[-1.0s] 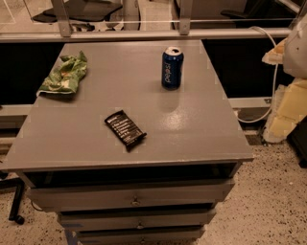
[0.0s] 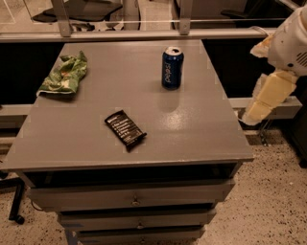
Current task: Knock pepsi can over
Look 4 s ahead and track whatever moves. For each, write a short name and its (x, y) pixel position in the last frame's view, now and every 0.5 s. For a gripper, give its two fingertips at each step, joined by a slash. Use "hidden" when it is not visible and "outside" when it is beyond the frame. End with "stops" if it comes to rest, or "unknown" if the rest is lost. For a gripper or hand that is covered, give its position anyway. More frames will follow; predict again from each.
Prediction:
blue Pepsi can: (172, 68) (172, 68) (172, 68) (172, 68) (172, 68) (154, 76) (136, 84) (134, 86) (131, 88)
robot gripper: (247, 122)/(252, 51) (225, 107)/(233, 50) (203, 93)/(214, 48) (183, 84)/(194, 49) (168, 85)/(174, 54) (165, 84)/(166, 54) (161, 84)/(158, 55) (166, 83)/(162, 52) (171, 81)/(166, 49)

